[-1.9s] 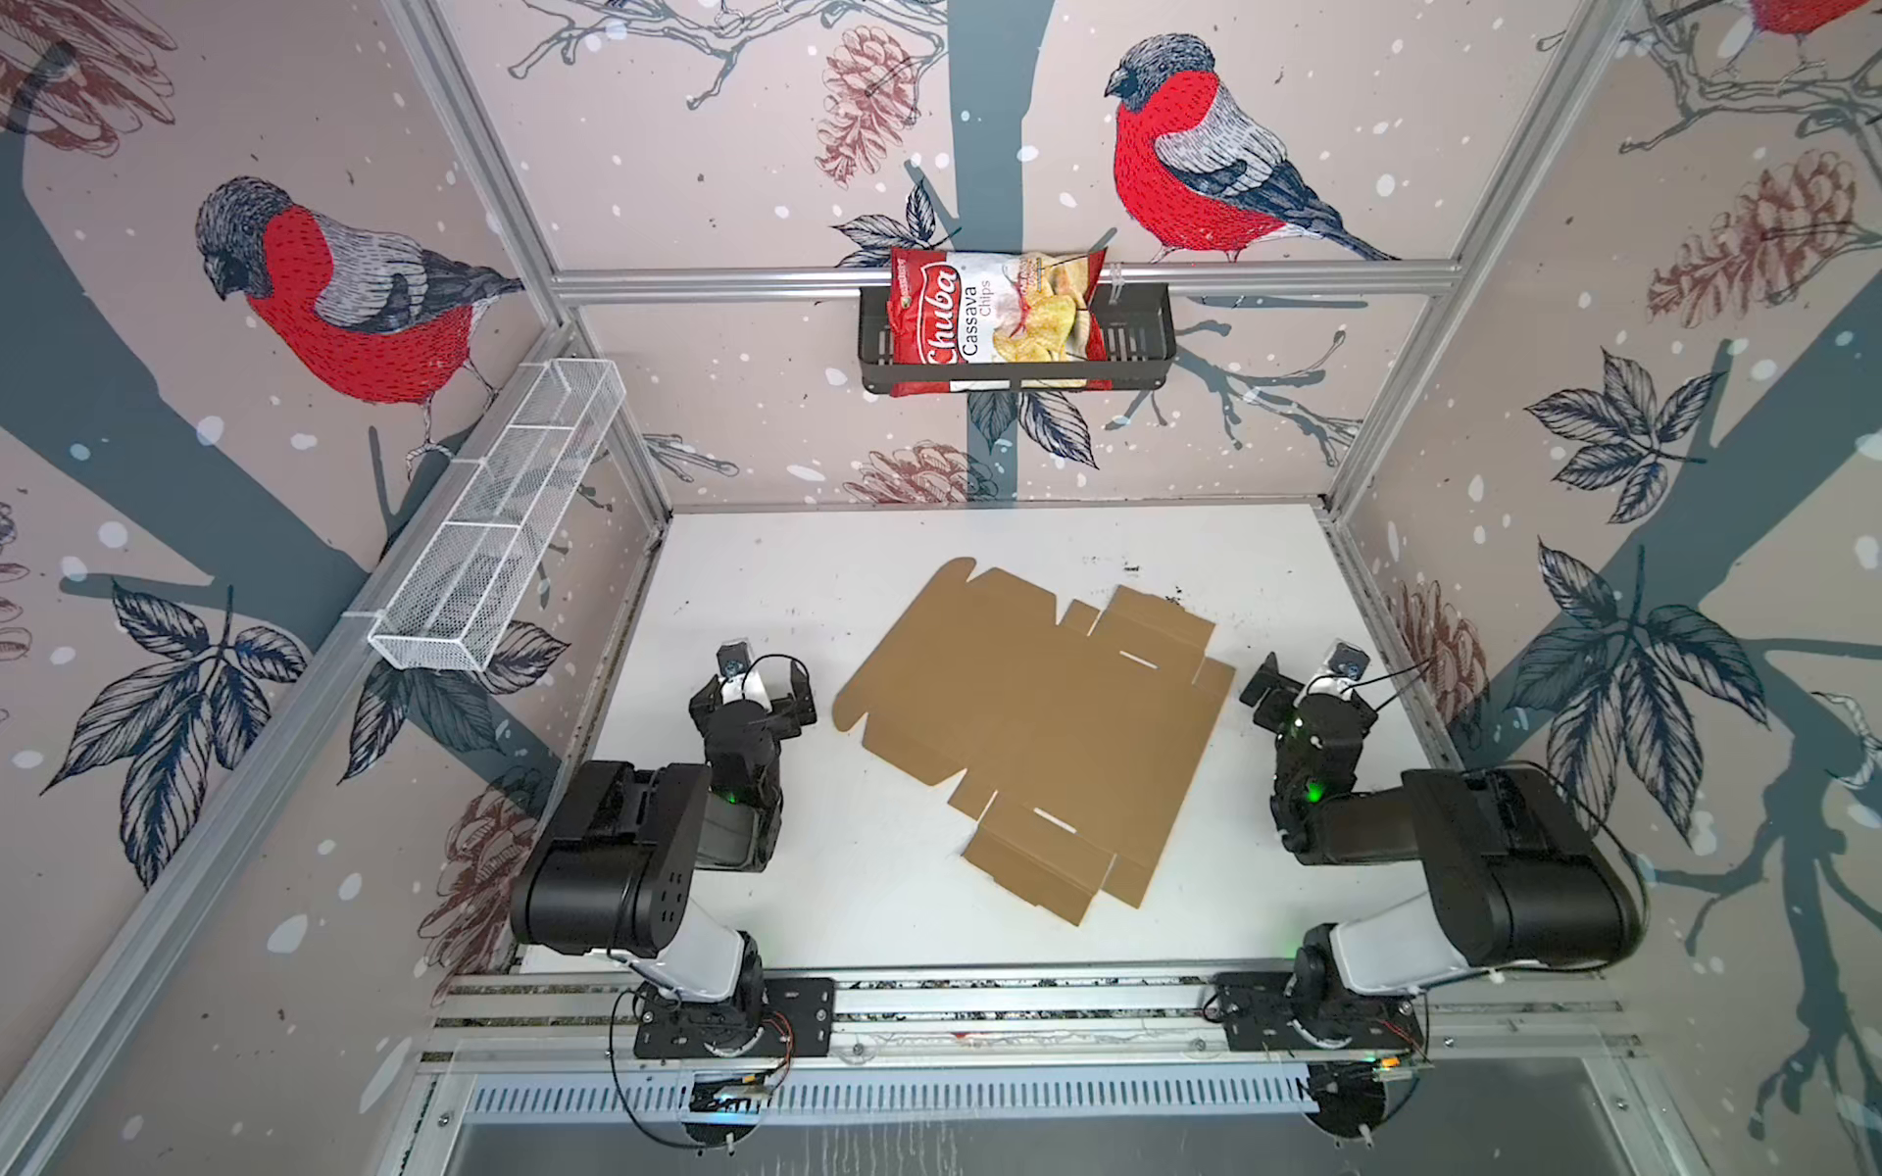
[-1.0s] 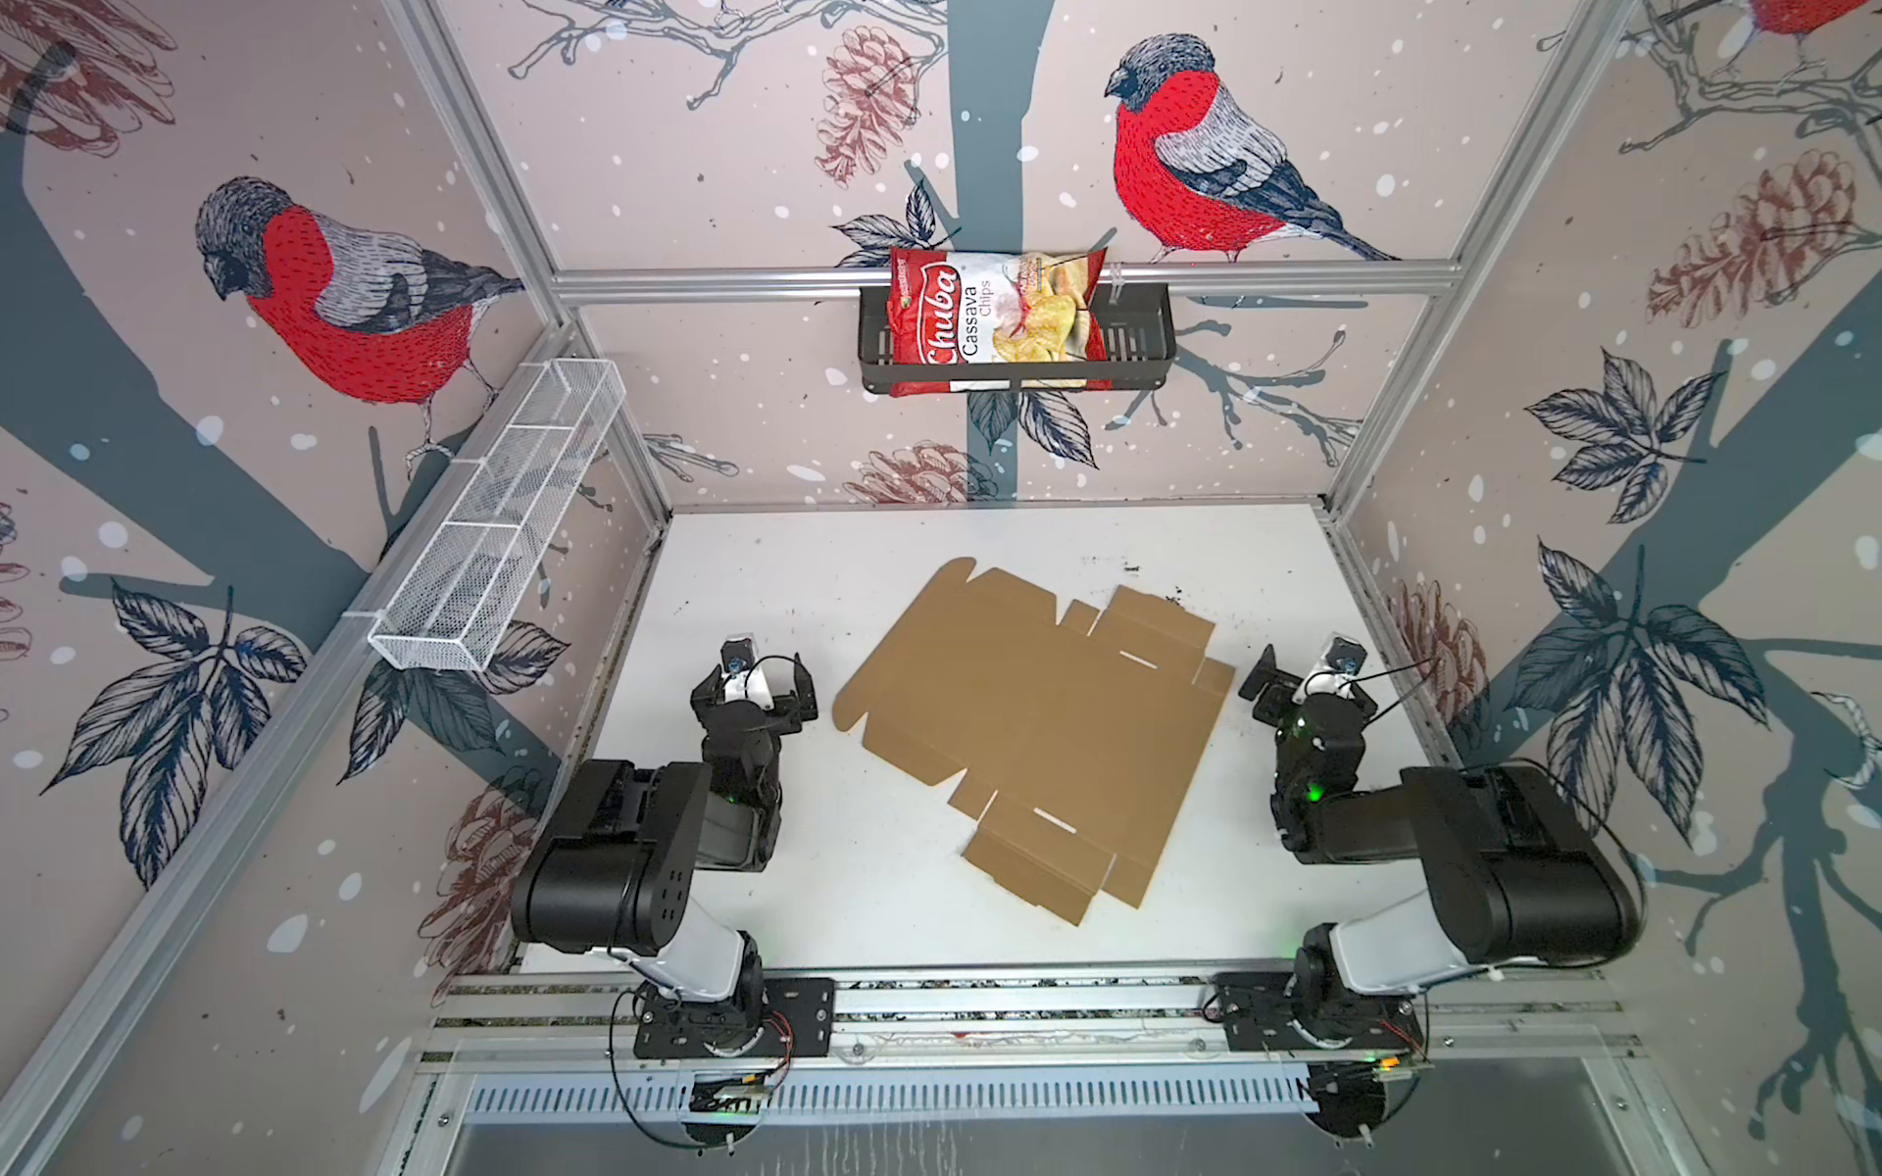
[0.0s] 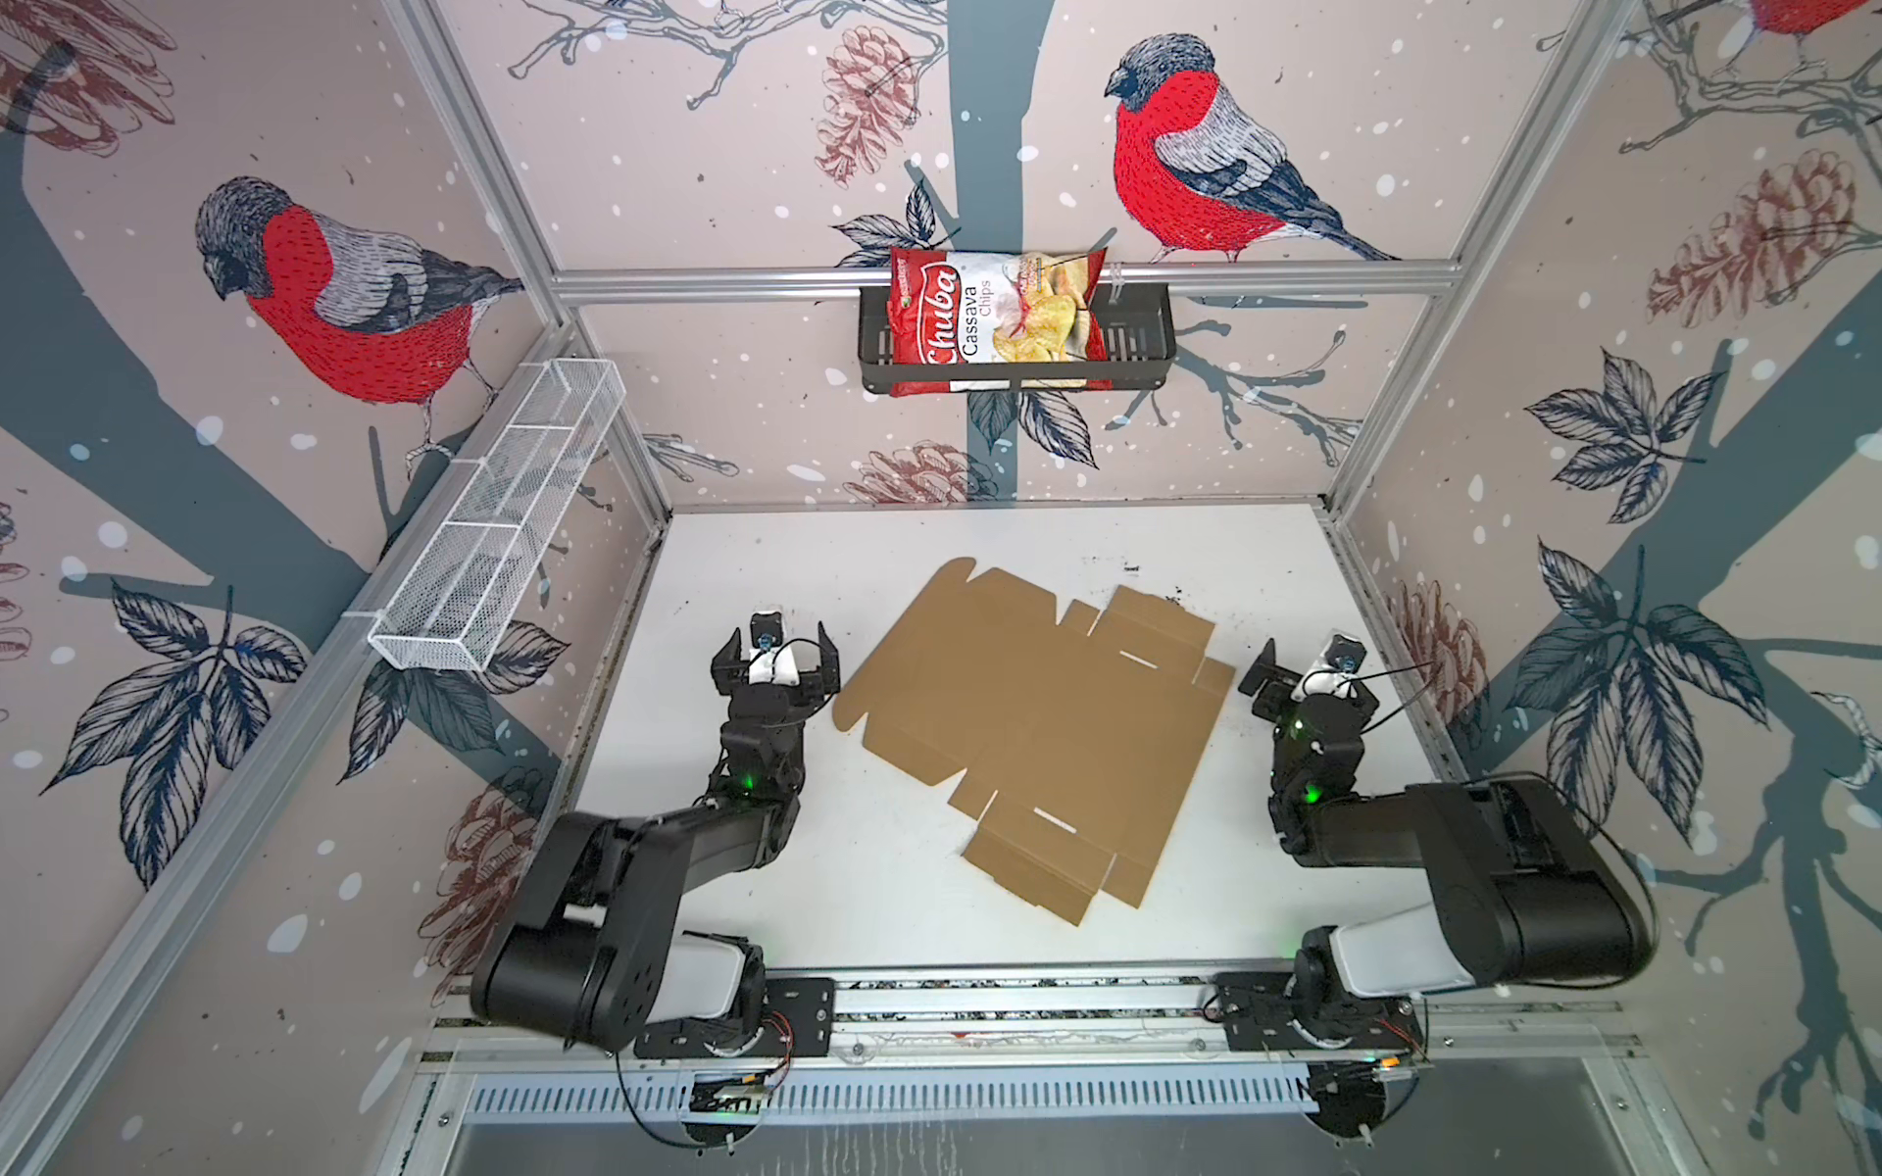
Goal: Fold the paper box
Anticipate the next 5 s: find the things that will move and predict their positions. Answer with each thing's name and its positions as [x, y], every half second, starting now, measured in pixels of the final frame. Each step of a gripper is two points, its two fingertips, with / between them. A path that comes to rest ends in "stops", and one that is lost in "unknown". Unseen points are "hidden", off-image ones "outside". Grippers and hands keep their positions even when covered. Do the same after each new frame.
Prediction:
brown cardboard box blank: [1038, 726] [1038, 726] [1038, 726] [1038, 726] [1034, 729] [1028, 731] [1021, 730] [1003, 719] [997, 702] [1003, 685] [1007, 712]
robot's left gripper: [738, 631]/[814, 625] [708, 617]/[772, 582] [874, 645]/[924, 637] [950, 683]/[987, 679] [933, 720]/[966, 716] [937, 754]/[967, 746] [947, 770]/[978, 761] [944, 709]/[979, 704] [923, 719]/[958, 715] [991, 791]/[1023, 789] [874, 695]/[912, 683]
robot's right gripper: [1271, 643]/[1345, 671] [1285, 582]/[1346, 624] [1192, 683]/[1240, 717] [1172, 735]/[1216, 773] [1150, 709]/[1186, 742] [1138, 693]/[1167, 716] [1141, 690]/[1154, 695] [1126, 655]/[1130, 655] [1103, 587]/[1108, 584] [1051, 557]/[1053, 552] [1027, 557]/[1028, 553]

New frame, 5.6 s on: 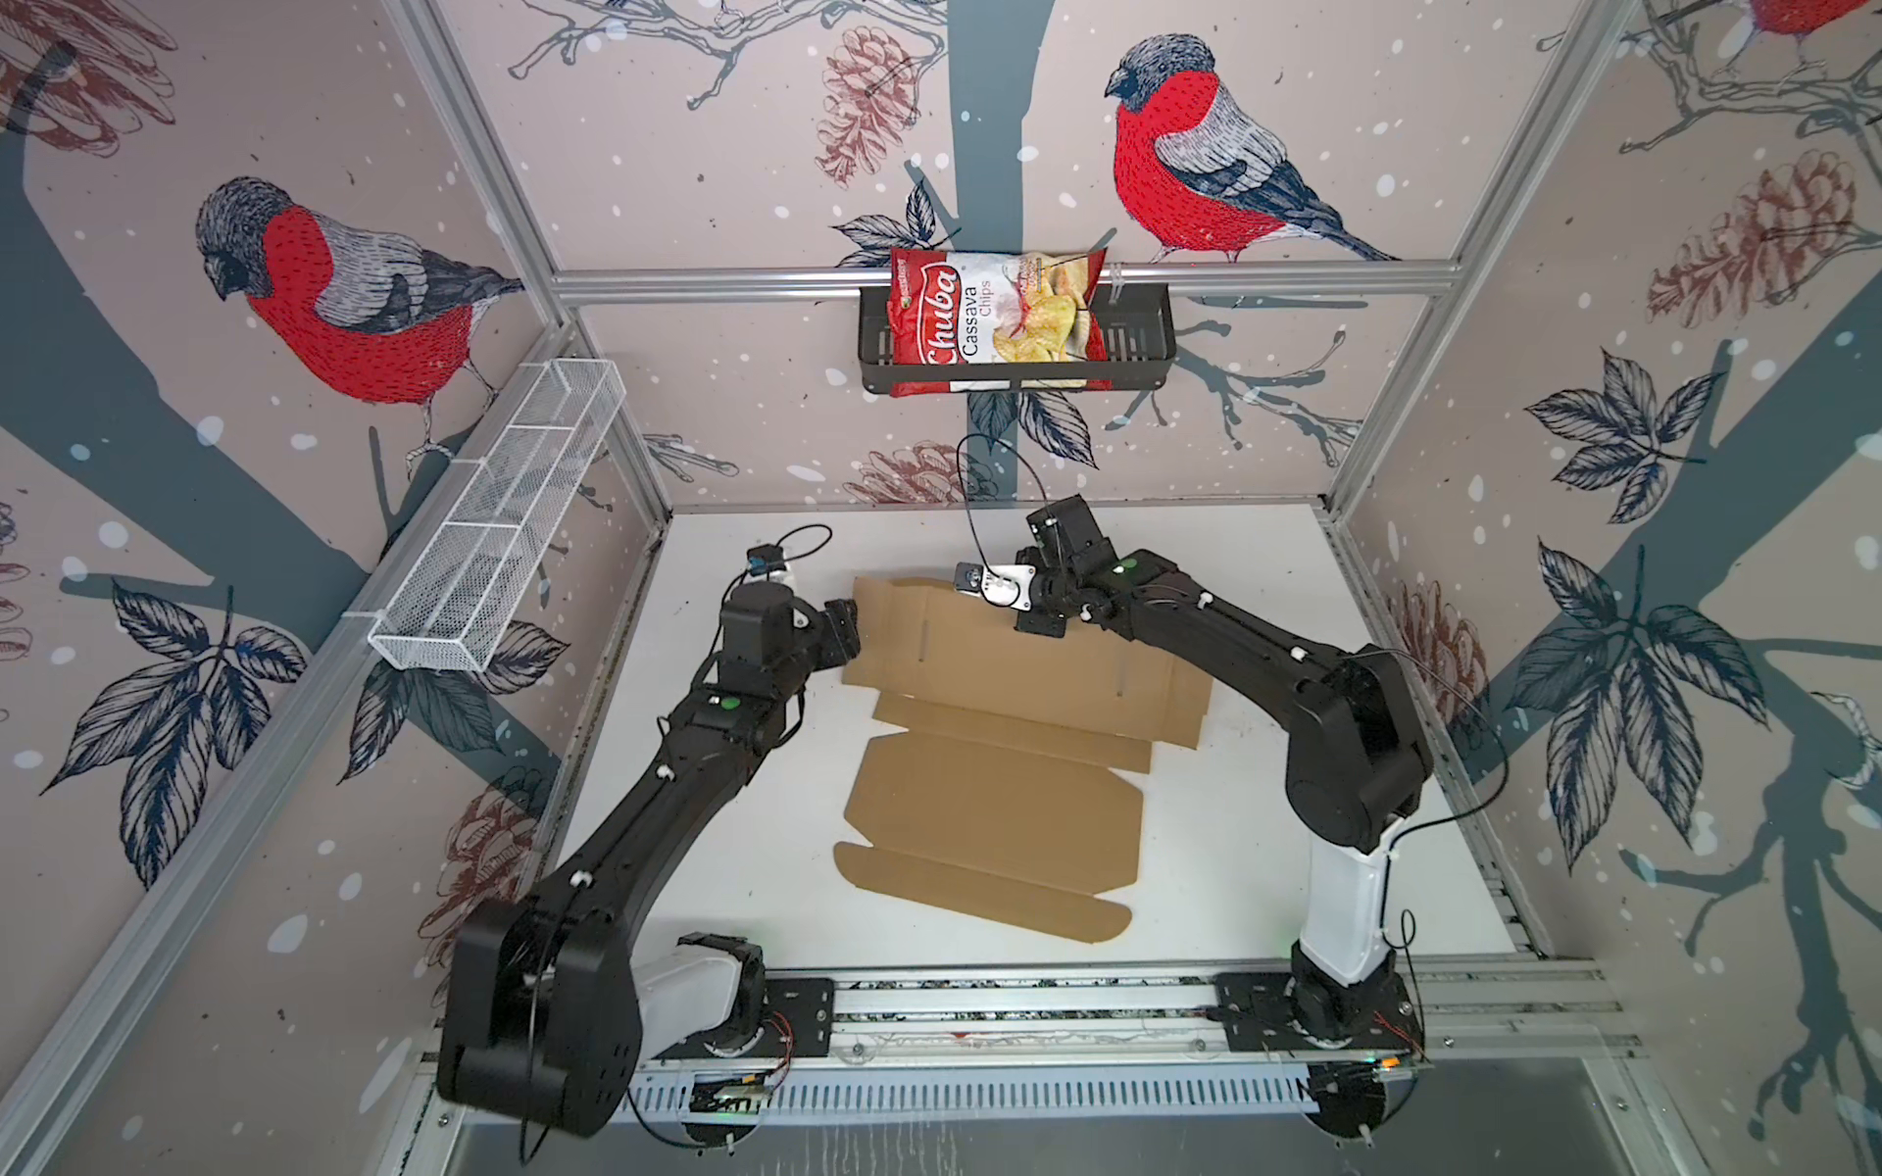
robot's left gripper: [803, 614]/[850, 603] [881, 583]/[924, 602] [871, 562]/[907, 586] [891, 561]/[917, 585] [919, 583]/[927, 592] [928, 597]/[929, 597] [922, 604]/[923, 604] [915, 592]/[931, 595] [858, 655]/[885, 655] [868, 696]/[902, 687] [882, 691]/[913, 683]

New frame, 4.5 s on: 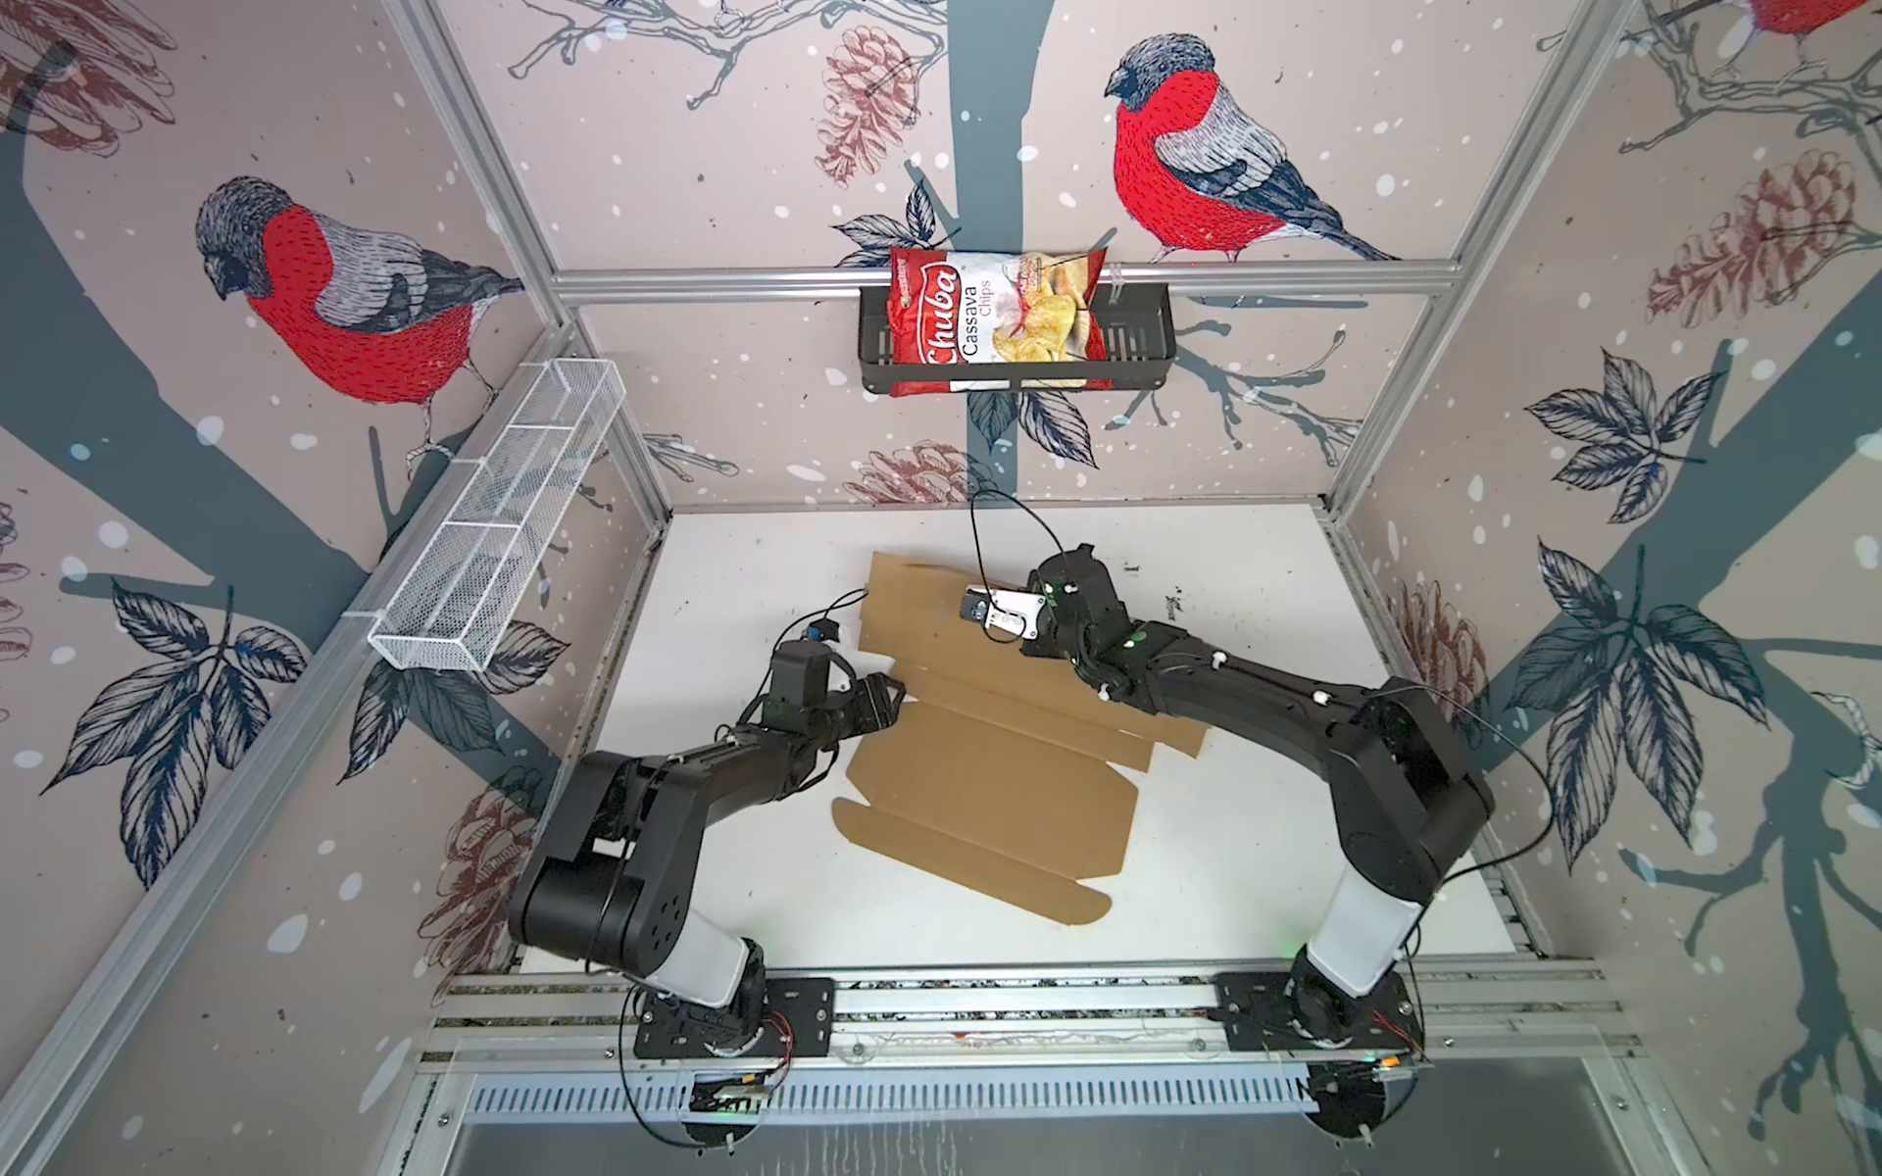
robot's left gripper: [868, 696]/[902, 687] [882, 691]/[913, 683] [887, 682]/[916, 676] [889, 677]/[919, 670] [916, 675]/[936, 672] [933, 678]/[946, 677] [927, 670]/[948, 669] [865, 618]/[896, 616] [862, 537]/[892, 542] [893, 550]/[910, 552] [923, 591]/[936, 592]

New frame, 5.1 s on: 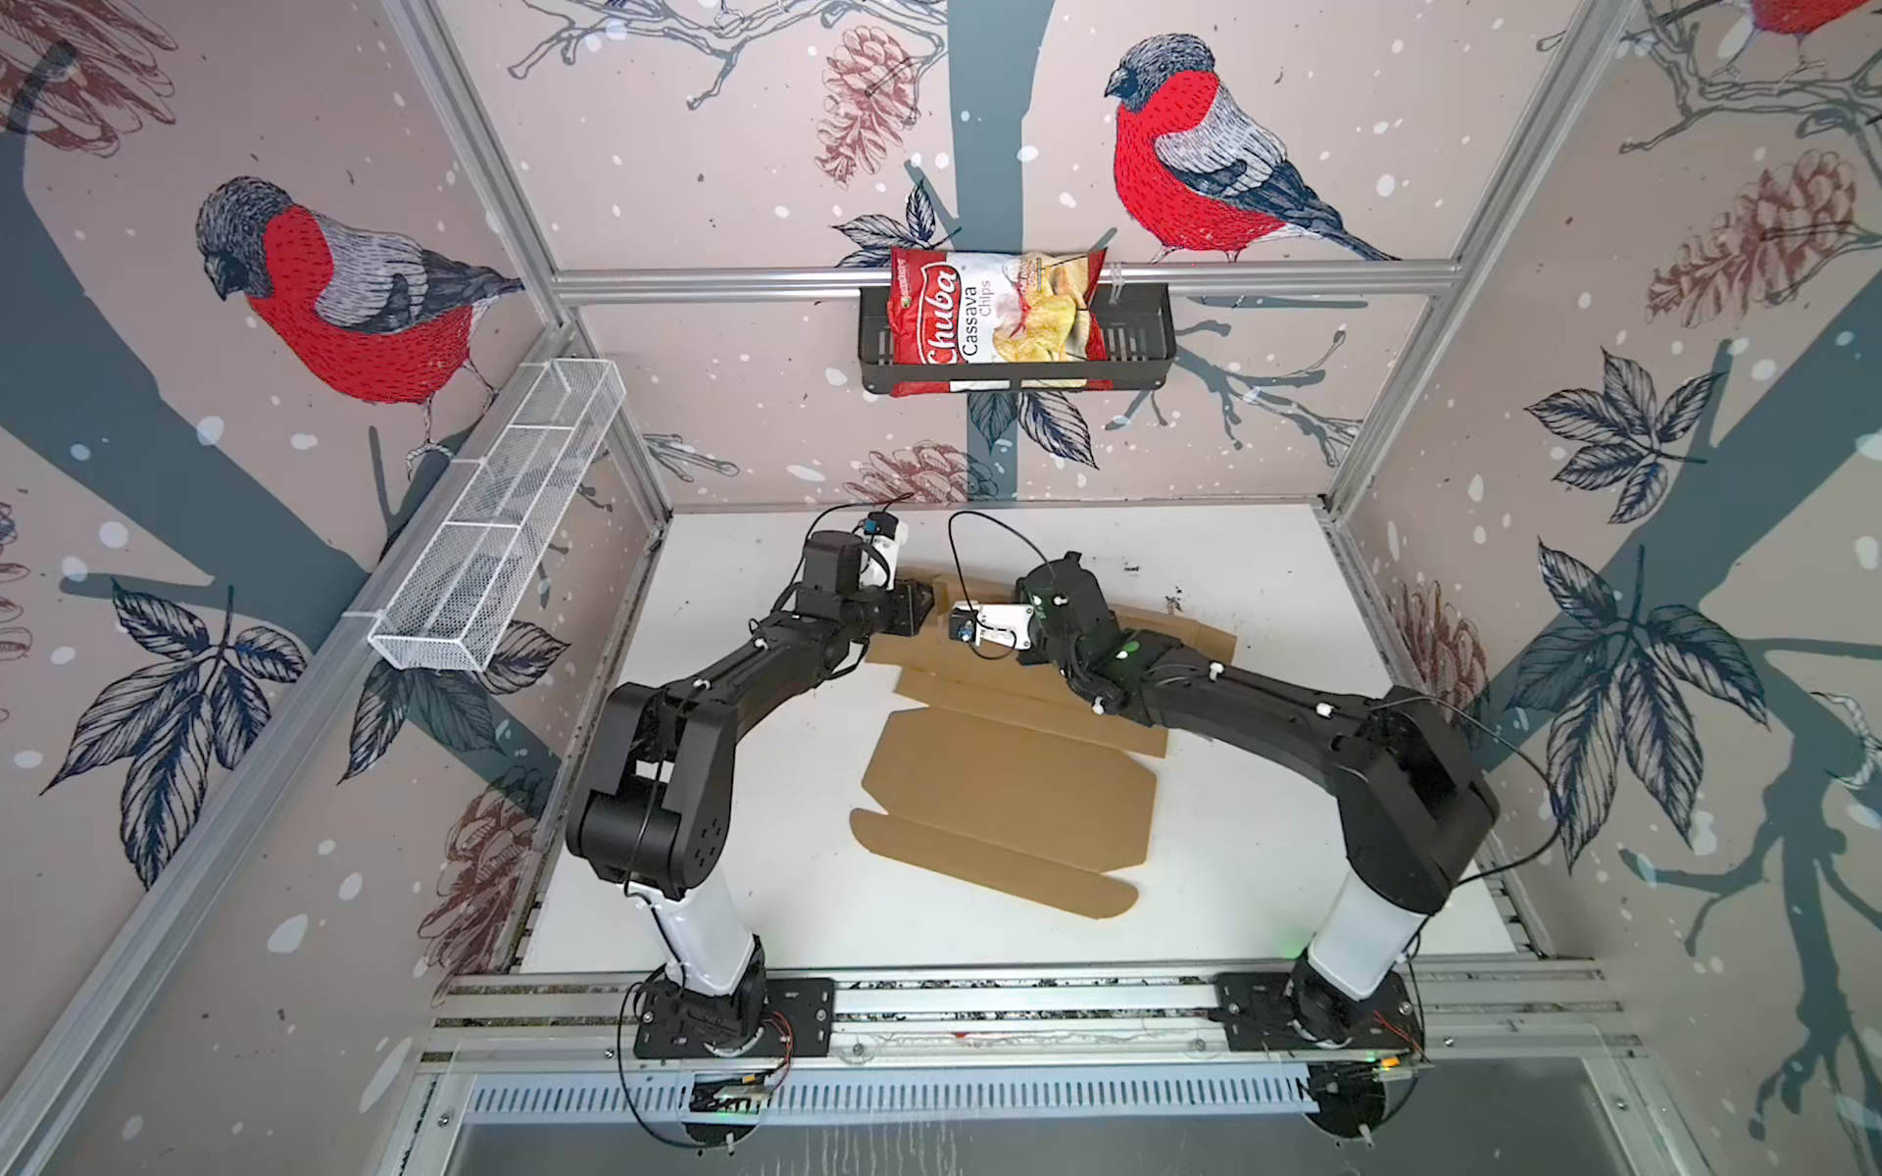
brown cardboard box blank: [1026, 738] [1017, 743] [1029, 732] [1030, 730] [1034, 723] [1043, 717] [1055, 715] [1059, 719] [1057, 720] [1070, 710] [1074, 701]
robot's left gripper: [925, 591]/[939, 592] [895, 583]/[911, 584] [842, 591]/[877, 595] [867, 598]/[891, 607] [885, 600]/[886, 601] [896, 609]/[896, 610] [903, 616]/[904, 617] stops

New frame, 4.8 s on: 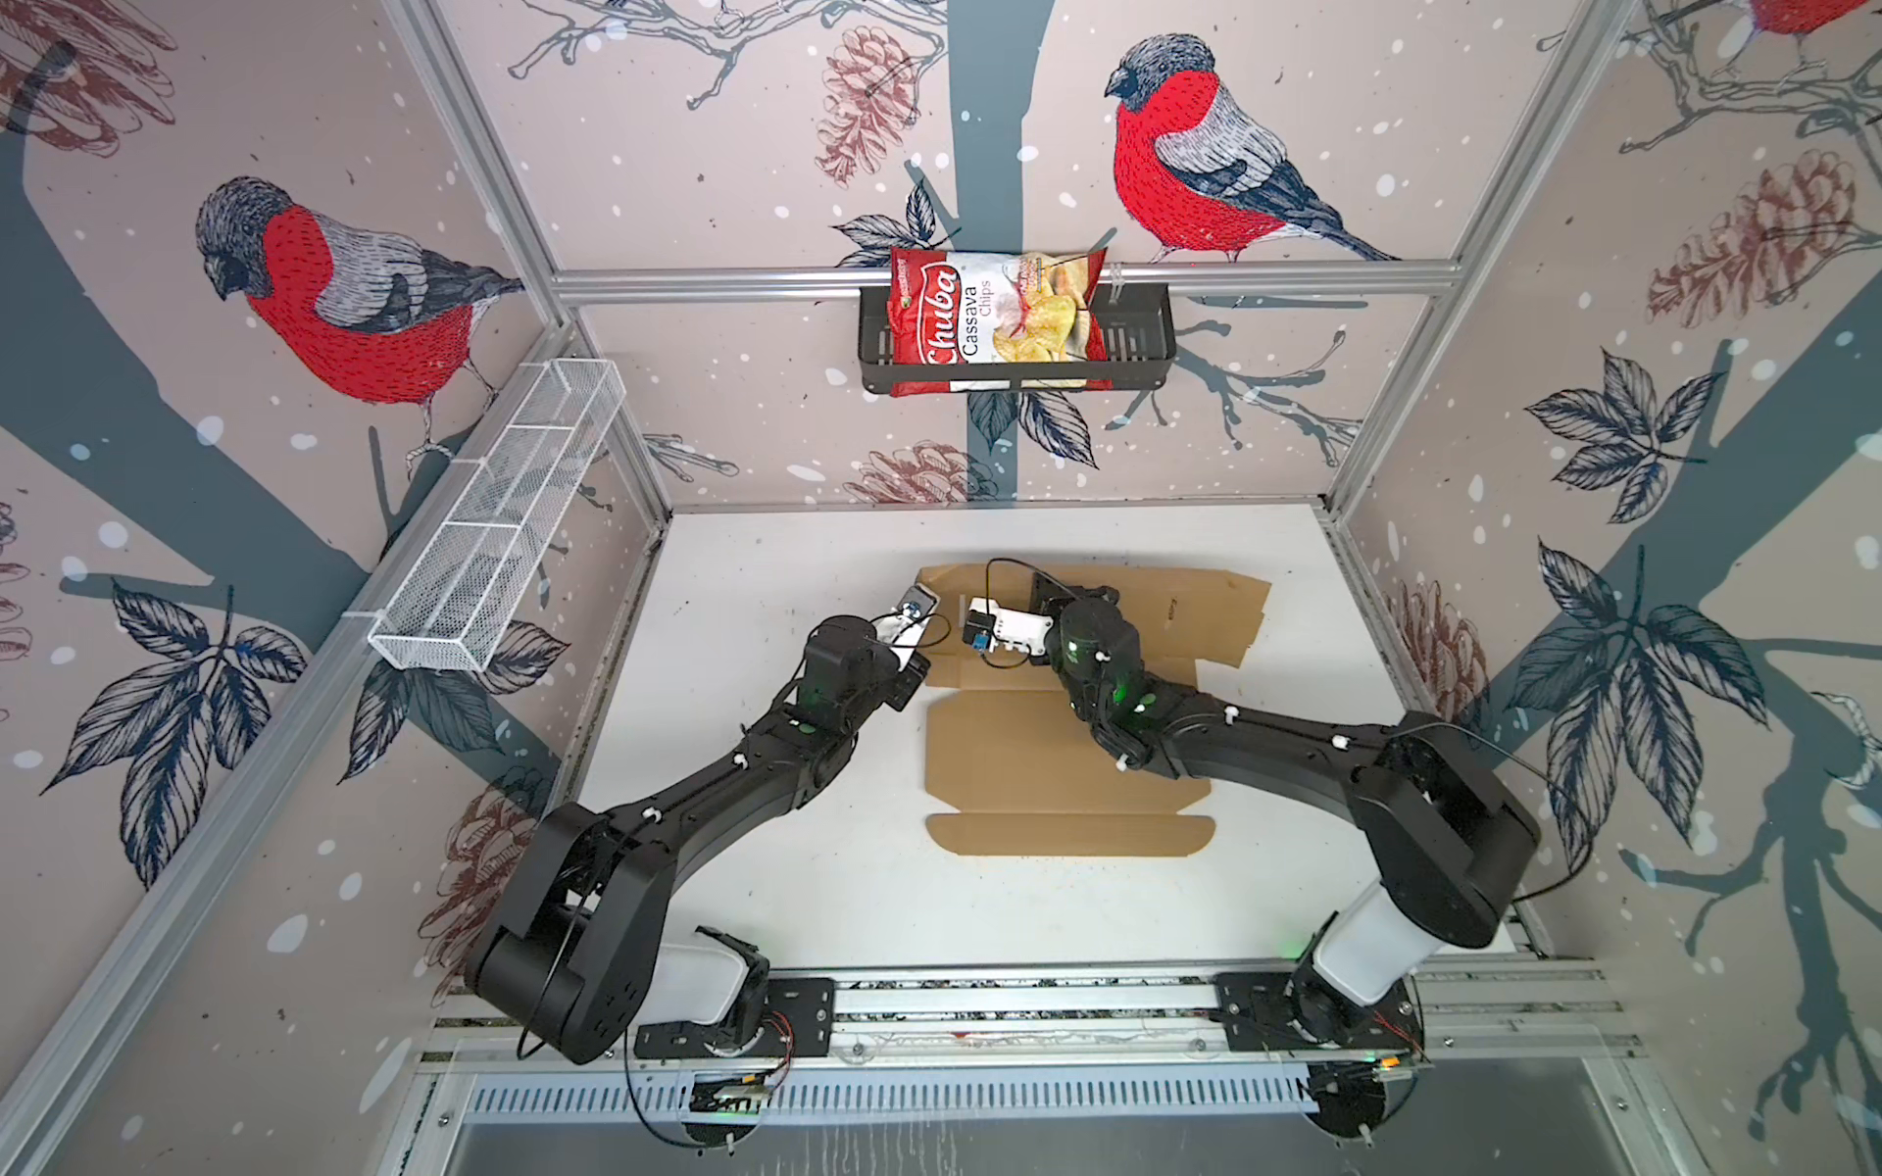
brown cardboard box blank: [1082, 700] [1063, 702] [1045, 722] [1044, 723] [1046, 723] [1049, 725] [1052, 726] [1057, 726] [1050, 738] stops
robot's left gripper: [914, 628]/[915, 629] [935, 627]/[936, 628] [937, 631]/[938, 632] [916, 598]/[935, 610] [909, 595]/[939, 620] [820, 551]/[855, 568] [854, 578]/[881, 589] [891, 609]/[914, 628] [906, 630]/[931, 652] [906, 589]/[933, 617] [947, 606]/[959, 620]

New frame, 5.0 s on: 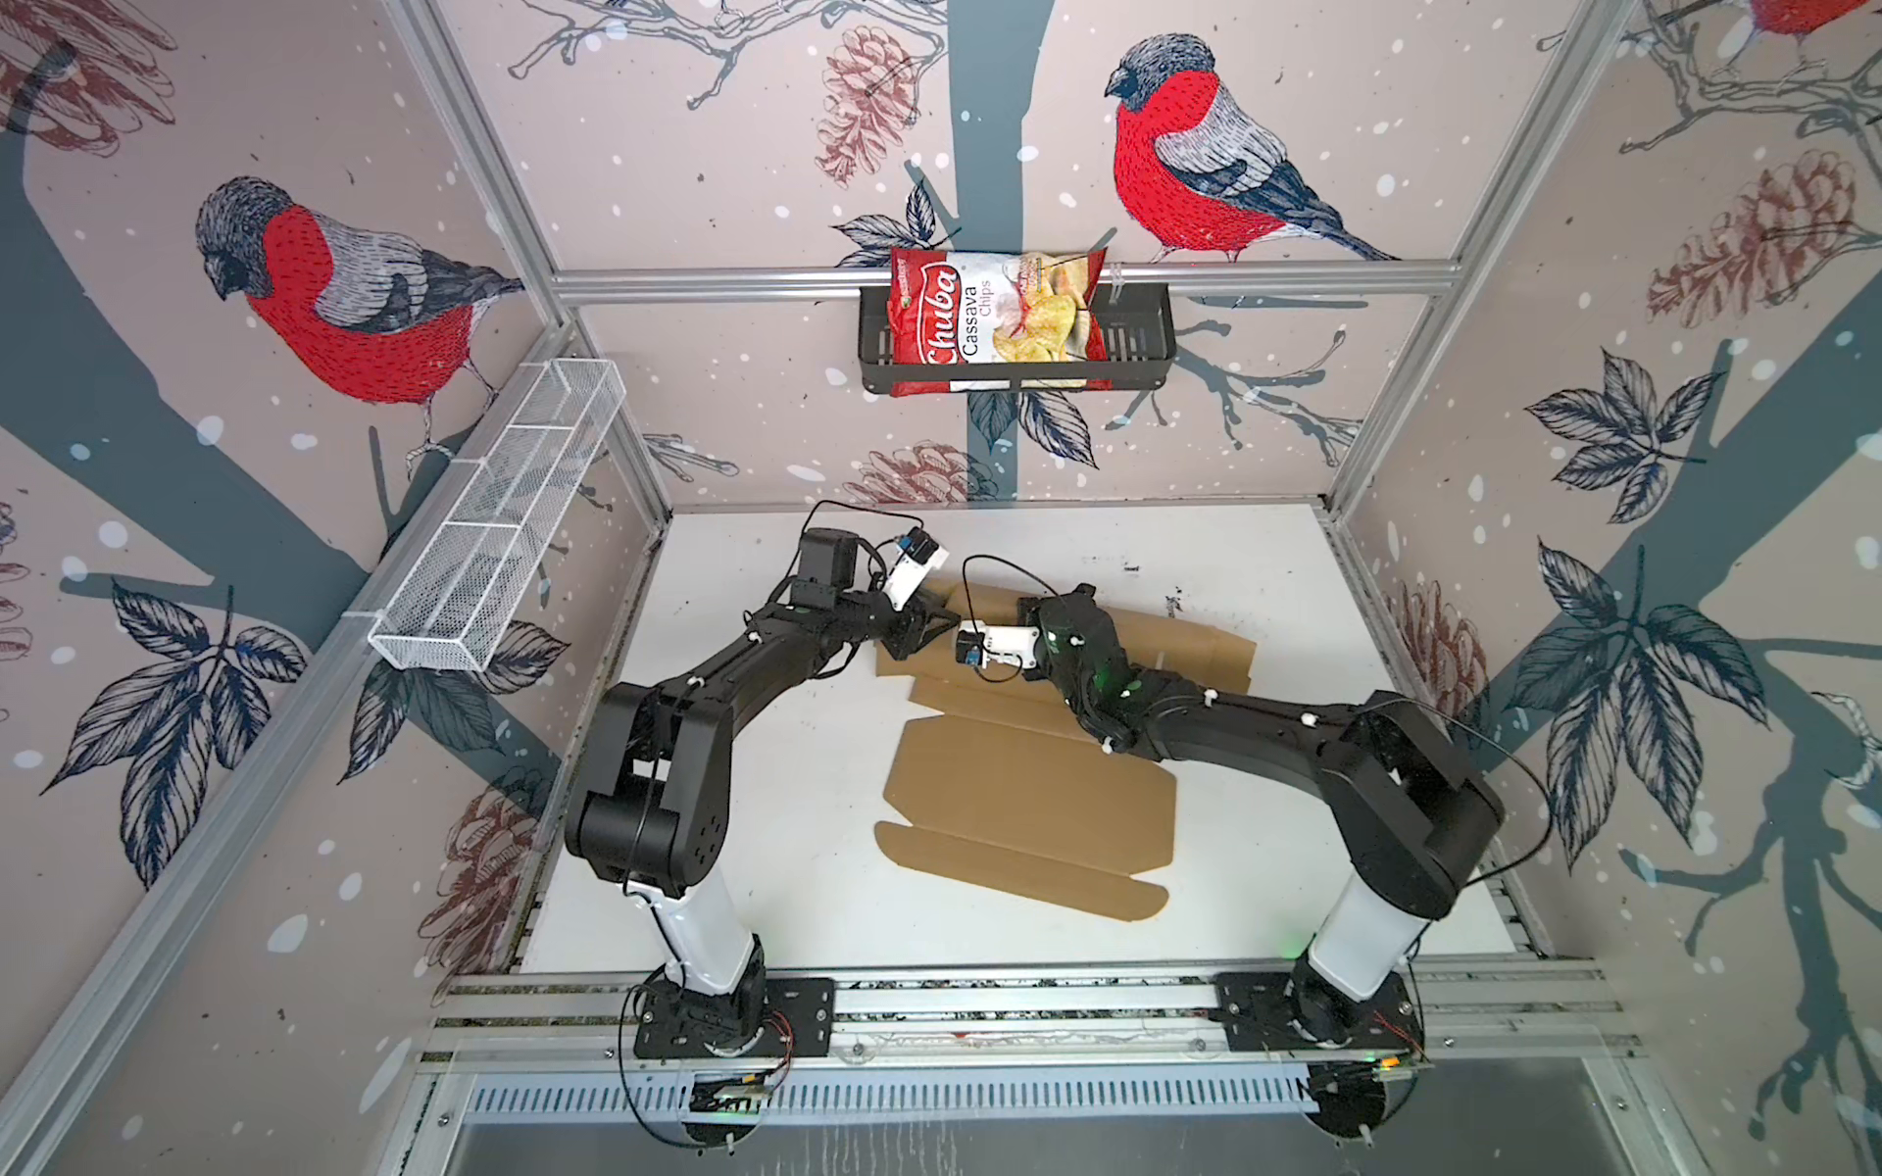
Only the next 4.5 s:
robot's left gripper: [947, 606]/[959, 620] [951, 615]/[963, 628] [919, 595]/[935, 608] [821, 571]/[852, 581] [865, 576]/[889, 594] [891, 591]/[907, 607] [898, 604]/[905, 612] [899, 602]/[899, 603] [927, 629]/[928, 630] [949, 642]/[952, 644]

